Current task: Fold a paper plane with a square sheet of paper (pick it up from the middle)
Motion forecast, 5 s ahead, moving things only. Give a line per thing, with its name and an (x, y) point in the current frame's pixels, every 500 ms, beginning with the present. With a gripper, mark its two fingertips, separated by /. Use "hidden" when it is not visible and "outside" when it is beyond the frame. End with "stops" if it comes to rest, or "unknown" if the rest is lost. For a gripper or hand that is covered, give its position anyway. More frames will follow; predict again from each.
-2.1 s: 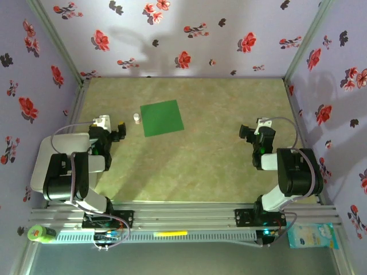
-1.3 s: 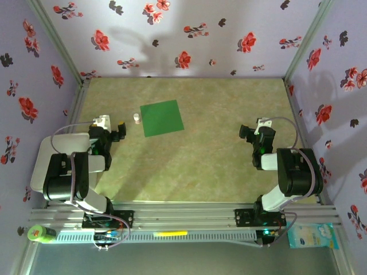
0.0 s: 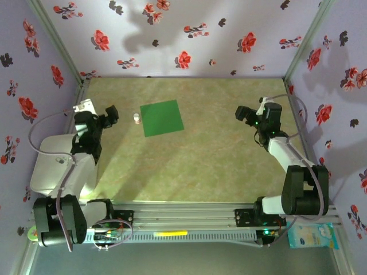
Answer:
green square paper sheet: (162, 118) (162, 118) (162, 118) (165, 121) (168, 123) (172, 128) (179, 144) (181, 147) (181, 152) (181, 156) (181, 156)
robot's left gripper: (90, 114)/(110, 107) (133, 116)/(149, 113) (157, 119)/(174, 117) (159, 119)/(177, 119) (159, 125)/(177, 124) (170, 136)/(188, 138) (175, 152)/(194, 153) (174, 145)/(193, 144) (172, 151)/(191, 152) (171, 156)/(190, 156) (173, 150)/(191, 149)
robot's right gripper: (241, 109)/(258, 115) (216, 118)/(226, 126) (209, 123)/(220, 131) (210, 126)/(222, 134) (211, 133)/(223, 141) (217, 139)/(231, 147) (222, 138)/(237, 146) (216, 144)/(229, 153) (216, 147)/(230, 154) (214, 148)/(227, 155) (209, 151)/(222, 157)

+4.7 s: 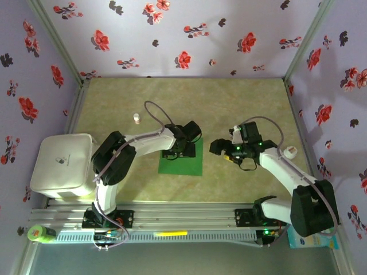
green square paper sheet: (181, 156) (181, 156) (181, 156) (181, 156) (182, 156) (185, 155) (192, 152) (197, 150) (197, 153) (194, 156) (192, 157)
robot's left gripper: (170, 154)/(188, 153) (173, 151)/(191, 150) (172, 155)/(190, 154) (173, 155)/(190, 154) (175, 154)/(188, 154) (180, 153)/(187, 153) (188, 149)/(195, 147) (194, 149)/(200, 147) (192, 154)/(197, 151) (189, 156)/(195, 153) (184, 157)/(193, 154)
robot's right gripper: (210, 150)/(224, 157) (209, 152)/(223, 158) (209, 153)/(224, 159) (209, 152)/(224, 159) (209, 152)/(225, 159) (213, 149)/(229, 155) (220, 144)/(238, 152) (219, 139)/(234, 147) (213, 140)/(226, 148) (211, 142)/(223, 150) (210, 143)/(222, 152)

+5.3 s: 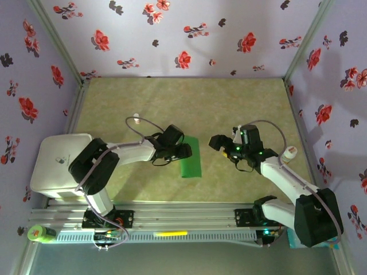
robot's right gripper: (210, 143)/(222, 152) (207, 144)/(219, 152) (206, 145)/(218, 153) (204, 148)/(216, 156) (204, 153)/(216, 158) (204, 156)/(218, 161) (203, 156)/(214, 160) stops

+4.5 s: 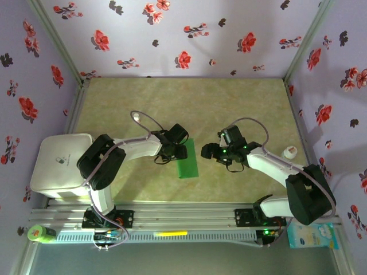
robot's left gripper: (172, 157)/(183, 156) (172, 157)/(183, 156) (172, 157)/(183, 155) (172, 157)/(183, 155) (172, 157)/(183, 156) (172, 157)/(183, 156) (172, 157)/(183, 156) (172, 157)/(183, 156) (172, 157)/(183, 156) (172, 157)/(184, 156) (172, 150)/(186, 147)
robot's right gripper: (203, 154)/(214, 158) (203, 154)/(214, 158) (204, 153)/(216, 157) (204, 153)/(216, 157) (204, 153)/(217, 157) (204, 153)/(216, 157) (202, 155)/(205, 156) (195, 156)/(195, 156) (191, 155)/(191, 155) (191, 157)/(191, 157) (195, 157)/(195, 157)

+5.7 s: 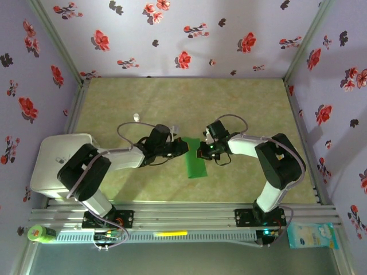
robot's left gripper: (189, 148)/(189, 148) (190, 154)/(190, 154) (187, 158)/(187, 158) (191, 152)/(191, 152) (192, 162)/(192, 162) (187, 166)/(187, 166) (193, 164)/(193, 164) (188, 172)/(188, 172) (193, 169)/(193, 169) (190, 177)/(190, 177) (186, 174)/(186, 174)

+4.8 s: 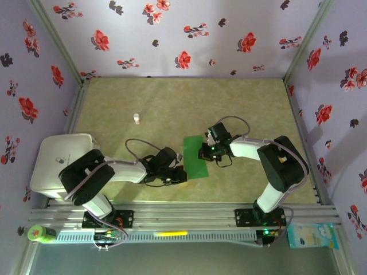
robot's left gripper: (187, 180)/(187, 180) (189, 149)/(189, 149) (189, 152)/(189, 151) (188, 153)/(188, 153) (187, 148)/(187, 148) (188, 145)/(188, 145) (187, 145)/(187, 145) (186, 143)/(186, 143) (184, 140)/(184, 140) (183, 137)/(183, 137) (180, 134)/(181, 134)

